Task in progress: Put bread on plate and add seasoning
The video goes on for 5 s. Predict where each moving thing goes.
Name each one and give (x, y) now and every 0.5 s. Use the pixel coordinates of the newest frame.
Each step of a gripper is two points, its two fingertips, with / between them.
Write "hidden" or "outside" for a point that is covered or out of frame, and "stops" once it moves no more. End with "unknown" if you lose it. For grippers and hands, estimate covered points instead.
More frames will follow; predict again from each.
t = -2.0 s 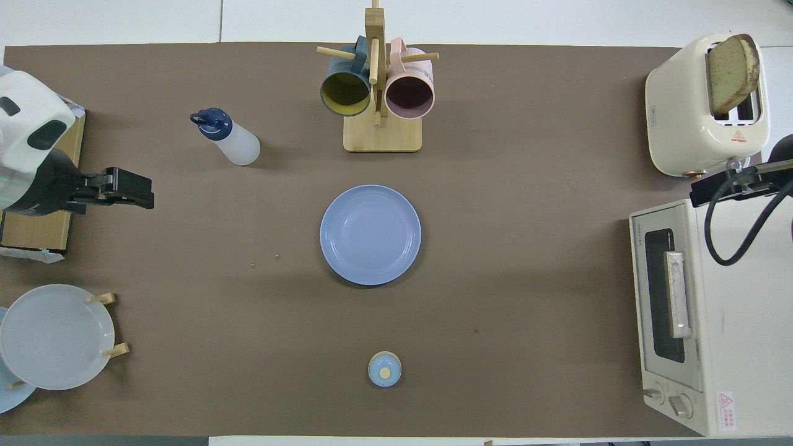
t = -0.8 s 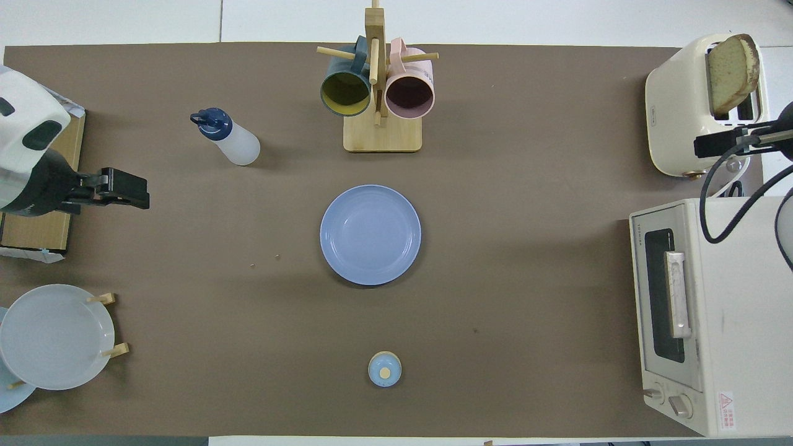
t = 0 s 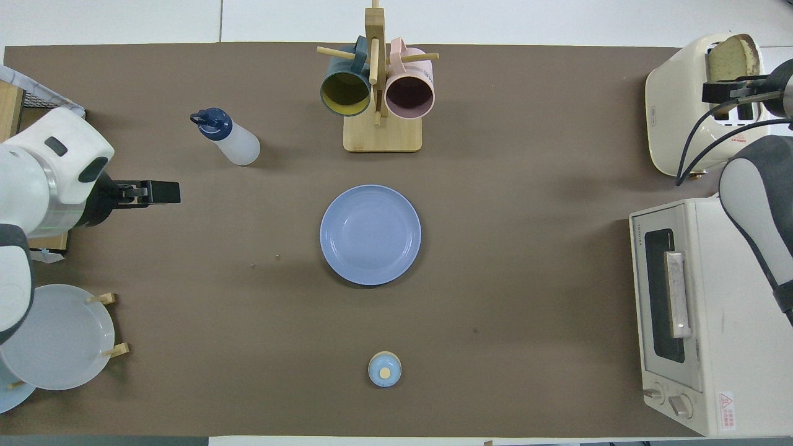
bread slice: (731, 77) (731, 77) (735, 71) (703, 65) (591, 101) (443, 170) (362, 216) (355, 235) (359, 243) (368, 251) (375, 249)
robot's left gripper: (175, 193)/(117, 197) (224, 207)/(173, 207) (240, 213)/(193, 212) (254, 208)/(211, 206) (267, 199)/(225, 197) (267, 179)/(225, 178) (257, 162)/(214, 163) (262, 149)/(219, 153) (255, 146)/(213, 150) (255, 132)/(212, 137) (255, 126)/(213, 131)
robot's right gripper: (773, 78)/(708, 86) (770, 73)/(716, 79) (755, 69)/(743, 72) (737, 55)/(731, 57) (598, 88)/(592, 89) (427, 161)/(422, 161) (372, 207)/(367, 207) (356, 236)/(352, 236) (367, 243)/(363, 244) (388, 251)/(384, 251) (397, 245)/(394, 245)

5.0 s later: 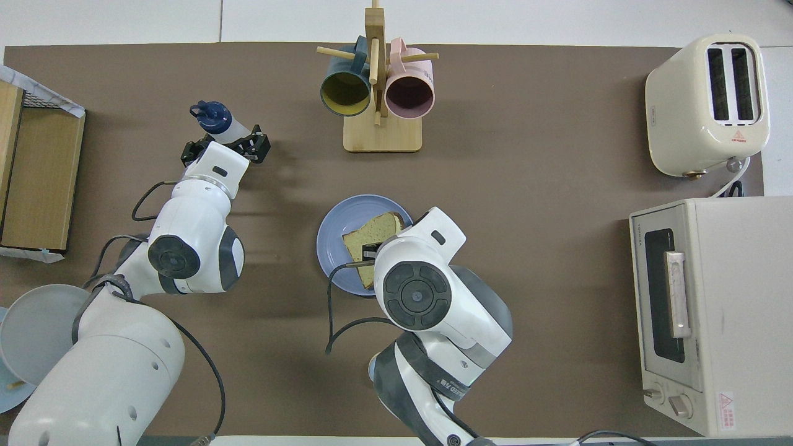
seasoning bottle with blue cap: (229, 133) (227, 132) (220, 123) (208, 105) (200, 93) (198, 114) (200, 158) (207, 195) (219, 217) (229, 235) (240, 246)
robot's left gripper: (255, 126)/(213, 131) (249, 125)/(217, 129) (238, 121)/(214, 125) (227, 105)/(205, 107) (220, 96)/(196, 94) (221, 117)/(196, 109) (212, 176)/(191, 158) (216, 221)/(202, 197) (220, 242)/(211, 215) (229, 260)/(225, 231) (240, 270)/(237, 241)
robot's right gripper: (398, 245)/(394, 245) (410, 243)/(406, 243) (420, 243)/(406, 241) (439, 238)/(392, 230) (539, 192)/(483, 189) (698, 189)/(632, 195) (699, 196)/(633, 205) (693, 210)/(629, 218) (624, 230)/(569, 237) (495, 253)/(430, 255) (363, 267)/(303, 266)

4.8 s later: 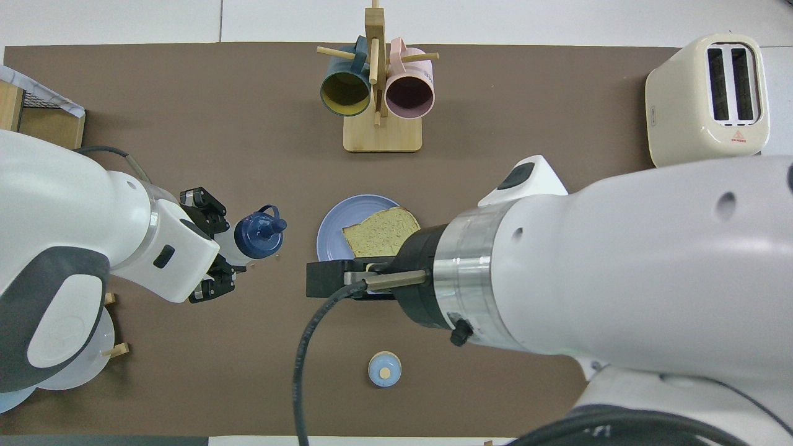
seasoning bottle with blue cap: (240, 243) (240, 252) (239, 255) (238, 260) stops
robot's left gripper: (238, 267)/(235, 237) (240, 277)/(237, 248) (241, 280)/(238, 251) (240, 286)/(237, 257) stops
robot's right gripper: (391, 277)/(320, 279) (339, 247)/(294, 244) (306, 255)/(269, 251) (304, 244)/(273, 241) (301, 244)/(271, 241) (298, 243)/(273, 240) (284, 252)/(259, 250) (290, 246)/(265, 243) (286, 244)/(263, 241) stops

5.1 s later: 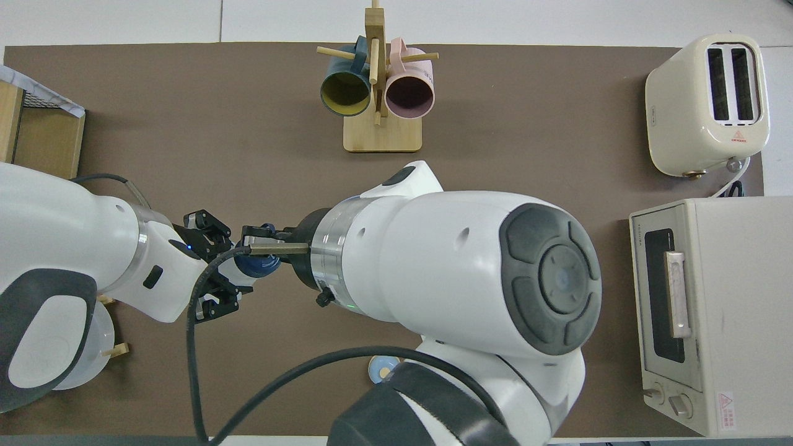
seasoning bottle with blue cap: (238, 263) (238, 262) (238, 258) (240, 257) (242, 256) (241, 256) (240, 252) (239, 240) (231, 228) (240, 224) (266, 233)
robot's left gripper: (245, 287)/(242, 258) (245, 287)/(242, 258) (244, 282)/(241, 253) (245, 279)/(241, 250) (247, 282)/(243, 253) (247, 282)/(242, 253) (246, 278)/(241, 250) (247, 262)/(238, 234) (233, 252)/(224, 224) (230, 240)/(224, 210) (241, 245)/(239, 215)
robot's right gripper: (282, 242)/(271, 241) (281, 242)/(272, 241) (279, 232)/(270, 229) (286, 219)/(278, 214) (300, 199)/(295, 195) (358, 196)/(337, 183) (521, 188)/(466, 178) (676, 180)/(615, 184) (711, 198)/(648, 207) (732, 219)/(671, 224) (737, 212)/(673, 220)

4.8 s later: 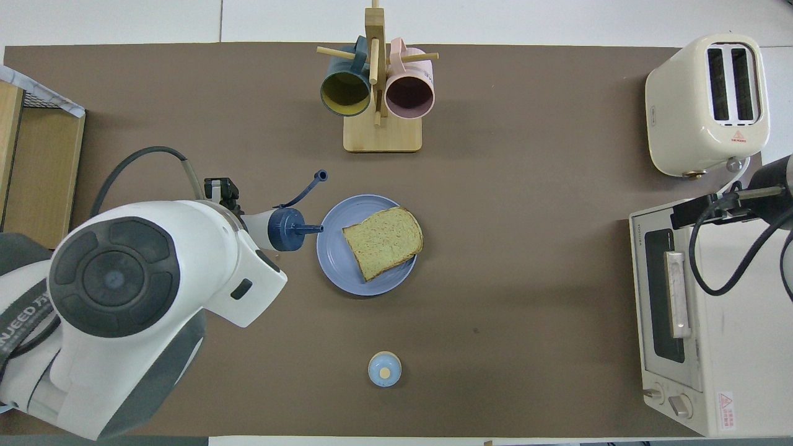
seasoning bottle with blue cap: (259, 232) (278, 237) (301, 242) (329, 249) (332, 237) (302, 203) (261, 169) (298, 194) (330, 226) (289, 190) (287, 186)
robot's left gripper: (237, 242)/(235, 212) (254, 250)/(253, 220) (286, 250)/(287, 223) (307, 254)/(312, 228) (315, 244)/(325, 220) (283, 208)/(293, 184) (232, 170)/(240, 145) (272, 191)/(284, 168) (306, 227)/(319, 204) (234, 172)/(243, 148) (262, 182)/(273, 159)
robot's right gripper: (737, 215)/(673, 222) (739, 211)/(676, 221) (747, 213)/(683, 222) (766, 211)/(700, 217) stops

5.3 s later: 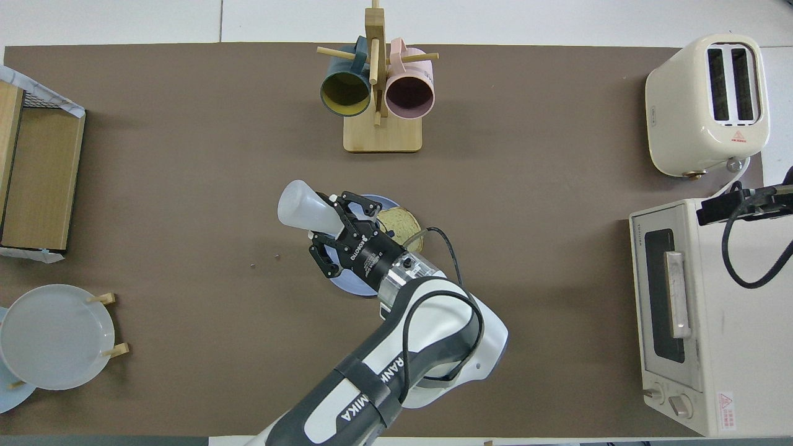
seasoning bottle with blue cap: (325, 214) (324, 223) (273, 183) (263, 171) (247, 149) (230, 128) (216, 134) (227, 139) (234, 143) (238, 145) (240, 146)
robot's left gripper: (302, 215)/(315, 193) (300, 224)/(313, 202) (248, 187)/(256, 163) (243, 179)/(246, 156) (220, 153)/(211, 131) (218, 143)/(199, 124) (229, 142)/(206, 133) (250, 142)/(228, 138) (258, 148)/(237, 145) (255, 143)/(236, 140) (259, 148)/(240, 144)

